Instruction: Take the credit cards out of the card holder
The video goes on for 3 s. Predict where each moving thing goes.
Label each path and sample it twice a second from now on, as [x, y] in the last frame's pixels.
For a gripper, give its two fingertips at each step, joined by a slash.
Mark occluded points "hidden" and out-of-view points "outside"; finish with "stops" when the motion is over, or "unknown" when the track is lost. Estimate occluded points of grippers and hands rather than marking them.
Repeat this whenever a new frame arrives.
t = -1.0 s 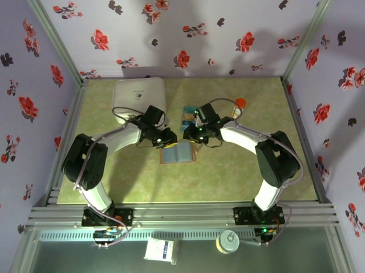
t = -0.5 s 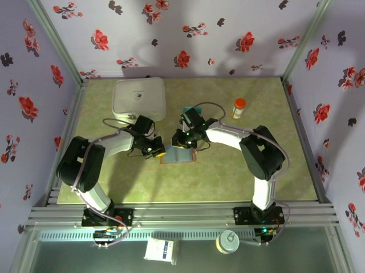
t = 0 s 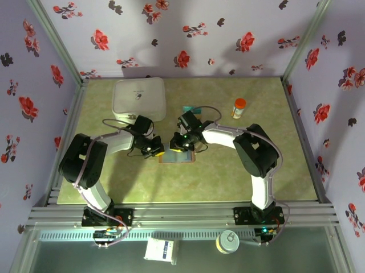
robot's left gripper: [164, 152]/[164, 152] [163, 152]/[163, 152] [160, 151]/[160, 151] [141, 145]/[149, 142] [105, 143]/[124, 136] [93, 142]/[113, 137] [97, 129]/[117, 126]
robot's right gripper: [171, 149]/[174, 150] [171, 151]/[173, 152] [176, 148]/[179, 148] [202, 131]/[219, 134] [234, 133]/[254, 135] [243, 129]/[263, 131] [245, 125]/[264, 128]

